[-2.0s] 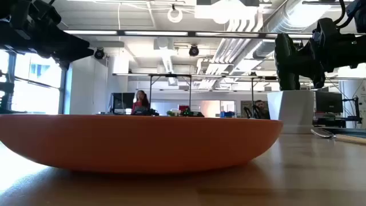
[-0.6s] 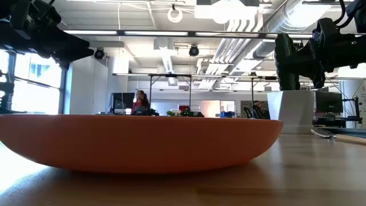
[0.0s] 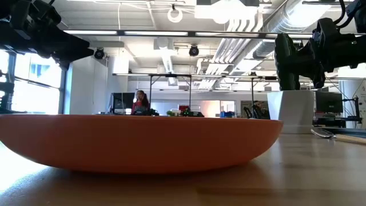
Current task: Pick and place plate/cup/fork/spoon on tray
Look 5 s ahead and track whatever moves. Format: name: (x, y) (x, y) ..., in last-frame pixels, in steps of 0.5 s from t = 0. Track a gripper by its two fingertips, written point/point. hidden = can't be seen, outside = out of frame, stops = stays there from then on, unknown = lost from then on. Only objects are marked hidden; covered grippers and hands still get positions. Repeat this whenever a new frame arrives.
robot's left gripper: (93, 51)/(89, 45) (93, 51)/(89, 45) (93, 51)/(89, 45) (93, 51)/(89, 45) (91, 54)/(85, 48) (91, 54)/(85, 48) (94, 40)/(90, 33) (95, 25)/(90, 17) (99, 41)/(98, 32) (102, 66)/(103, 65) (88, 92)/(88, 92)
robot's right gripper: (279, 65)/(280, 69) (279, 65)/(280, 69) (279, 65)/(280, 69) (279, 65)/(280, 69) (279, 66)/(280, 70) (280, 71)/(281, 73) (282, 80)/(285, 81) (288, 85)/(296, 87) (275, 86)/(280, 91) (299, 98)/(303, 100) (316, 114)/(322, 116)

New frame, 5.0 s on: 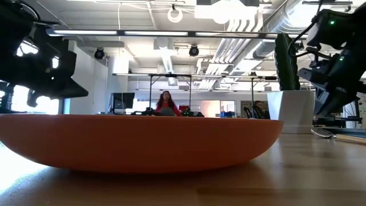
robot's left gripper: (88, 92)/(88, 92) (102, 70)/(102, 70) (111, 38)/(111, 38) (29, 56)/(23, 47) (49, 88)/(39, 84) (7, 78)/outside outside outside outside outside outside
robot's right gripper: (316, 114)/(322, 116) (311, 112)/(316, 113) (286, 97)/(289, 99) (272, 86)/(275, 88) (269, 97)/(272, 99) (268, 102)/(271, 104) (272, 104)/(276, 105) (272, 104)/(276, 105) (272, 103)/(276, 105) (268, 102)/(272, 104) (269, 102)/(272, 104)

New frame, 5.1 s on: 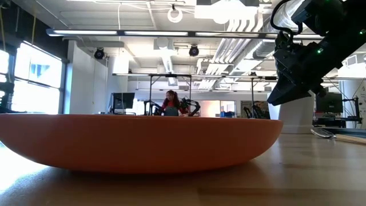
purple textured cup: hidden hidden (17, 64) (90, 72) (131, 86) (134, 91) (140, 102) (132, 107) stops
robot's left gripper: outside outside (6, 45)/(5, 45) (98, 57)/(98, 57) (127, 78)/(128, 78) (131, 80)/(131, 80) (131, 99)/(132, 99) (124, 97)/(125, 97) (122, 100)/(126, 100) (123, 99)/(127, 100) (127, 76)/(130, 78)

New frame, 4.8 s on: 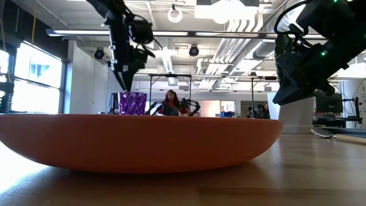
robot's left gripper: (126, 90)/(129, 91) (149, 48)/(153, 46) (178, 16)/(181, 12) (196, 36)/(199, 32) (197, 35)/(201, 32) (192, 40)/(197, 38) (196, 35)/(200, 33) (200, 26)/(205, 24) (199, 26)/(204, 25) (201, 27)/(206, 24) (213, 11)/(215, 5)
robot's right gripper: (274, 102)/(278, 104) (262, 72)/(265, 74) (265, 68)/(267, 71) (265, 69)/(267, 71) (265, 70)/(268, 73) stops

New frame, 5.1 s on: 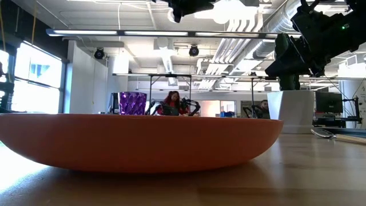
orange plate: (136, 142) (136, 142) (136, 142) (136, 142) (136, 142) (136, 142) (136, 142) (136, 142) (136, 142) (134, 75) (135, 141)
robot's left gripper: (214, 8)/(216, 2) (217, 2)/outside (213, 12)/(216, 4) (186, 38)/(189, 32) (170, 40)/(172, 35) (150, 103)/(147, 101) (142, 112)/(142, 114) (144, 118)/(144, 119) (148, 122)/(148, 123) (150, 130)/(150, 131) (151, 130)/(151, 131)

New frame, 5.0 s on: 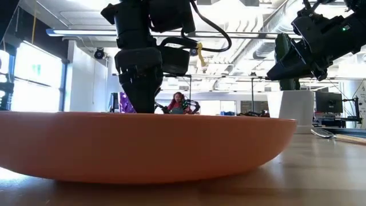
orange plate: (135, 146) (186, 101) (200, 85) (192, 107) (190, 117) (189, 119) (188, 121) stops
robot's left gripper: (151, 130)/(151, 131) (169, 107)/(169, 107) (171, 67)/(172, 67) (166, 101)/(166, 101) (161, 107)/(162, 107) (162, 104)/(165, 105) (180, 76)/(184, 76) (205, 51)/(209, 50) (200, 74)/(202, 74) (197, 77)/(200, 77) (203, 76)/(206, 76)
robot's right gripper: (268, 75)/(270, 78) (268, 75)/(270, 78) (268, 76)/(270, 79) (269, 77)/(271, 80) (269, 77)/(271, 80) (269, 77)/(272, 80) (271, 80)/(273, 82) (275, 86)/(277, 88) (279, 87)/(281, 89) (295, 95)/(299, 96) (307, 103)/(314, 103)

